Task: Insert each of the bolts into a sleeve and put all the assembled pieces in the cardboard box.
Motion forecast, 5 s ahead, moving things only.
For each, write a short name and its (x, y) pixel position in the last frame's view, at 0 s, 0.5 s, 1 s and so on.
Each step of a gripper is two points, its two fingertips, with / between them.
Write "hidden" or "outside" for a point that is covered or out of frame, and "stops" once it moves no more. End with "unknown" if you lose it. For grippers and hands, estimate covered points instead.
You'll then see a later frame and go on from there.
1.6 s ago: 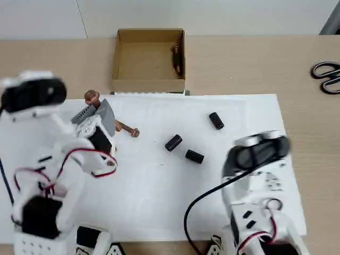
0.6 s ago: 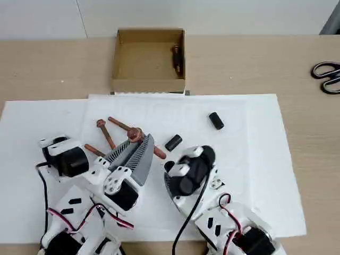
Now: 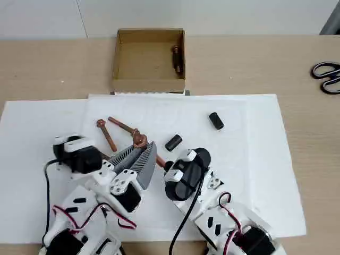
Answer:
copper bolt: (150, 151) (151, 152) (151, 152) (153, 152) (156, 152) (159, 155) (162, 164) (166, 169) (170, 171) (179, 164) (199, 156)
left gripper: (138, 144)/(154, 142) (138, 144)/(154, 142) (139, 144)/(154, 142) (140, 144)/(156, 142) (144, 144)/(159, 142) (148, 146)/(163, 145) (150, 153)/(166, 154) (151, 156)/(166, 162) (150, 155)/(165, 169) (124, 146)/(132, 148) (111, 145)/(116, 145)
right gripper: (166, 172)/(177, 164) (166, 172)/(177, 163) (166, 171)/(177, 162) (165, 171)/(175, 163) (163, 174)/(173, 165) (164, 175)/(174, 166) (163, 175)/(174, 167) (164, 175)/(175, 167) (166, 175)/(177, 166) (174, 168)/(185, 160) (192, 157)/(204, 152)

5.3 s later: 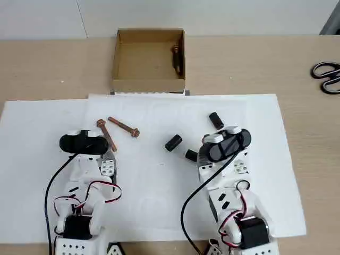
copper bolt: (212, 151) hidden hidden (198, 64) (180, 55) hidden hidden hidden (170, 66) stops
black sleeve: hidden hidden hidden (197, 65) (170, 56) (157, 59) hidden hidden (171, 69) stops
right gripper: (205, 151)/(217, 147) (209, 135)/(222, 132) (202, 103)/(214, 99) (192, 68)/(203, 64) (166, 59)/(176, 55) (155, 64)/(166, 59) (160, 70)/(172, 65) (169, 81)/(183, 76) (192, 94)/(206, 92) (209, 112)/(223, 109) (210, 120)/(223, 115)

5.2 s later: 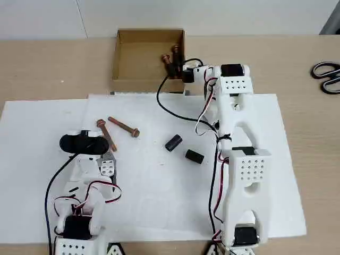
black sleeve: (216, 121) (215, 113) hidden hidden hidden hidden hidden hidden hidden hidden hidden
left gripper: (105, 146)/(110, 147) (105, 146)/(110, 147) (102, 145)/(107, 146) (94, 140)/(100, 141) (85, 132)/(91, 134) (89, 126)/(95, 130) (102, 120)/(105, 129) (111, 116)/(112, 128) (112, 114)/(112, 128) (114, 113)/(112, 128) (120, 113)/(117, 128)
right gripper: (210, 123)/(223, 117) (210, 114)/(220, 110) (219, 106)/(229, 105) (239, 121)/(250, 122) (260, 148)/(271, 152) (271, 162)/(282, 167) (277, 166)/(287, 171) (280, 168)/(290, 174) stops

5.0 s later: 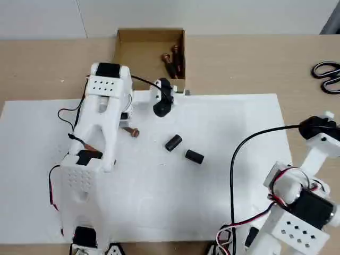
left gripper: (120, 113)/(117, 128) (123, 117)/(119, 131) (125, 119)/(121, 133) (127, 120)/(123, 133) (128, 123)/(124, 135) (130, 126)/(126, 132) (130, 126)/(127, 132) (130, 125)/(127, 131) (130, 125)/(127, 131) (135, 109)/(133, 115) (124, 90)/(130, 95)
right gripper: (280, 168)/(290, 174) (280, 168)/(290, 174) (280, 168)/(290, 174) (280, 168)/(290, 174) (280, 168)/(289, 174) (279, 168)/(289, 174) (279, 168)/(289, 174) (279, 168)/(289, 174) (279, 168)/(289, 174) (279, 168)/(289, 174) (263, 152)/(275, 155)

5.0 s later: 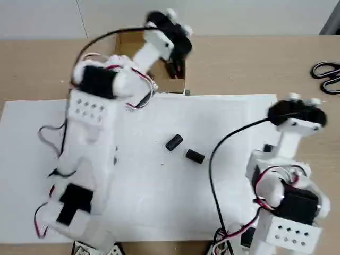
copper bolt: hidden (114, 86) (117, 119) (128, 143) (144, 152) (149, 161) (157, 175) (168, 175) hidden hidden (168, 48)
black sleeve: (269, 150) hidden hidden (170, 165) (159, 174) (159, 175) (159, 175) hidden hidden hidden (168, 49)
left gripper: (124, 90)/(130, 95) (108, 78)/(121, 77) (106, 110)/(119, 107) (115, 134)/(128, 129) (132, 142)/(146, 139) (138, 151)/(152, 149) (140, 161)/(157, 164) (127, 155)/(154, 166) (125, 150)/(140, 155) (123, 145)/(129, 147) (127, 147)/(132, 149)
right gripper: (263, 152)/(275, 155) (226, 154)/(239, 150) (192, 161)/(204, 155) (163, 170)/(176, 163) (152, 179)/(164, 170) (153, 179)/(165, 171) (155, 179)/(166, 171) (162, 177)/(173, 168) (164, 136)/(175, 129) (165, 93)/(176, 88) (162, 53)/(173, 48)

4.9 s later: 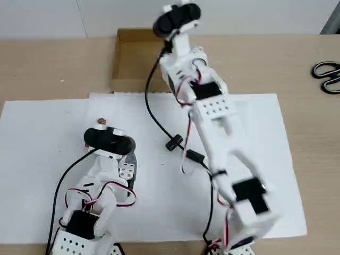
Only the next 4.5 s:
copper bolt: (169, 49) (163, 47) (157, 57) (151, 68) (148, 74) stops
black sleeve: (169, 50) (163, 47) (157, 58) (152, 69) (149, 75) stops
left gripper: (126, 146)/(132, 148) (130, 150)/(135, 152) (131, 150)/(136, 152) (131, 150)/(137, 152) (130, 149)/(136, 151) (123, 146)/(128, 148) (113, 144)/(118, 145) stops
right gripper: (164, 53)/(175, 49) (158, 51)/(168, 47) (160, 67)/(172, 62) (163, 82)/(176, 77) (165, 101)/(179, 96) (171, 132)/(185, 125) (180, 156)/(194, 148) (183, 160)/(195, 149) (188, 161)/(198, 150) (189, 154)/(196, 145)

